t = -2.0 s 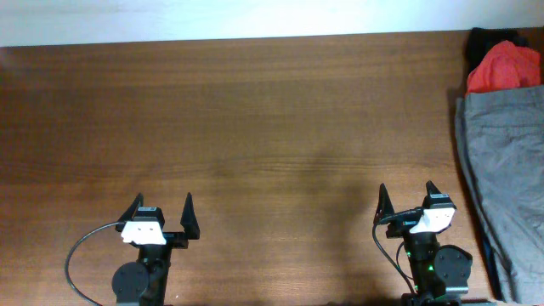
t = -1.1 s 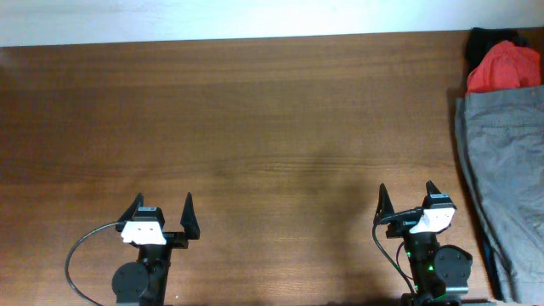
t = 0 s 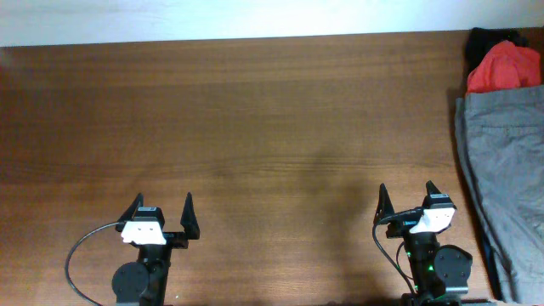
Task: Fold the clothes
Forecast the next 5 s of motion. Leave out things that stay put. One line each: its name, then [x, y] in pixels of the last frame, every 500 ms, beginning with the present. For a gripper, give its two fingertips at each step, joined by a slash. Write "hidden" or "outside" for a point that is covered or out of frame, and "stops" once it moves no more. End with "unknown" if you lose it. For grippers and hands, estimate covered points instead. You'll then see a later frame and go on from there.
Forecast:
robot's right gripper: [383, 185]/[427, 183] [379, 186]/[423, 182] [347, 210]/[385, 179] [374, 187]/[423, 165] [399, 117]/[450, 109] [388, 131]/[427, 123] [422, 114]/[463, 110] [431, 121]/[469, 119] [440, 117]/[476, 119] [451, 118]/[488, 122] [453, 117]/[485, 121]

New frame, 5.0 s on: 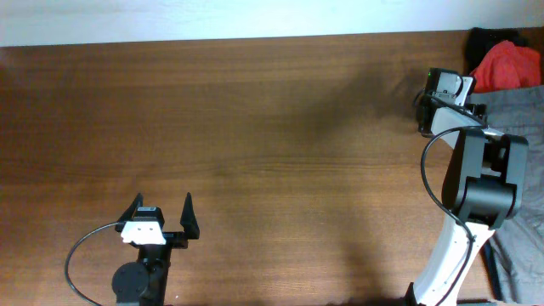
gray shorts: [513, 189] [513, 189] [513, 189] [513, 187] [506, 167] [463, 150] [373, 140] [333, 146] [294, 153] [286, 154] [286, 154]
robot's right gripper: [453, 117]/[485, 121] [457, 118]/[486, 122] [469, 123]/[469, 123] [474, 115]/[474, 115] [473, 79]/[474, 79] [383, 69]/[383, 69] [260, 101]/[260, 101] [208, 125]/[208, 125] [191, 129]/[213, 126] [291, 107]/[329, 113] [358, 138]/[389, 150]

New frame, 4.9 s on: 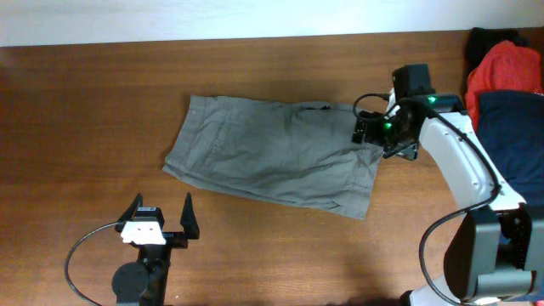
robot's right gripper: [351, 136]/[388, 149] [369, 144]/[397, 158] [363, 141]/[379, 151] [379, 128]/[383, 130] [360, 115]/[374, 121] [396, 107]/[415, 118] [387, 118]/[405, 130] [363, 114]/[382, 123] [359, 103]/[363, 105] [363, 91]/[384, 103] [384, 96]/[407, 111]

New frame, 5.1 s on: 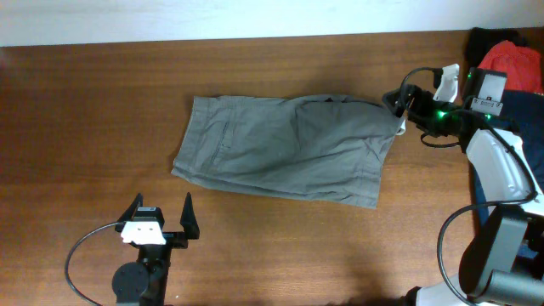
gray shorts: [289, 147] [289, 147] [289, 147] [289, 147] [299, 148] [313, 149] stops
robot's left gripper: [143, 195]/[188, 194] [143, 195]/[188, 194] [143, 195]/[188, 194] [143, 195]/[188, 194] [143, 195]/[188, 194] [143, 195]/[188, 194] [143, 195]/[188, 194] [143, 195]/[188, 194] [140, 191]/[186, 191] [136, 170]/[186, 175] [181, 105]/[219, 114]
robot's right gripper: [383, 98]/[407, 113] [355, 105]/[380, 115] [334, 157]/[335, 157] [351, 175]/[351, 175] [364, 186]/[364, 186] [387, 164]/[387, 164] [376, 142]/[395, 151] [371, 105]/[402, 121] [406, 109]/[435, 131] stops

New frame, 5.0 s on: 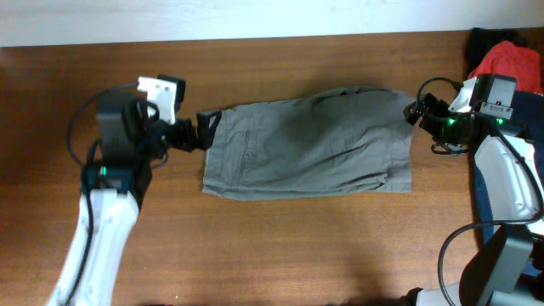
gray shorts: [315, 145] [315, 145] [315, 145] [315, 145] [315, 145] [315, 145] [316, 145] [288, 146] [229, 142] [198, 134] [207, 128]
robot's left gripper: [181, 105]/[219, 114] [170, 128]/[194, 122] [185, 151]/[205, 140] [193, 149]/[216, 141] [212, 148]/[228, 138] [216, 151]/[226, 144] [221, 154]/[221, 154] [196, 158]/[196, 158] [135, 139]/[135, 139] [124, 104]/[124, 104] [161, 98]/[161, 98]

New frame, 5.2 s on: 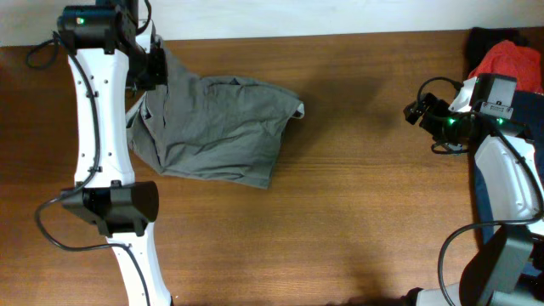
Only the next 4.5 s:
gray shorts: [210, 126] [228, 123] [247, 124] [266, 127] [241, 126] [207, 123] [192, 123] [194, 124] [200, 125] [201, 125]
robot's left gripper: [155, 85]/[155, 85] [190, 73]/[192, 73] [213, 83]/[213, 83] [246, 89]/[247, 89] [179, 90]/[179, 90] [128, 94]/[129, 94] [118, 89]/[119, 89] [161, 82]/[167, 80] [161, 84]/[194, 75] [191, 105]/[221, 101]

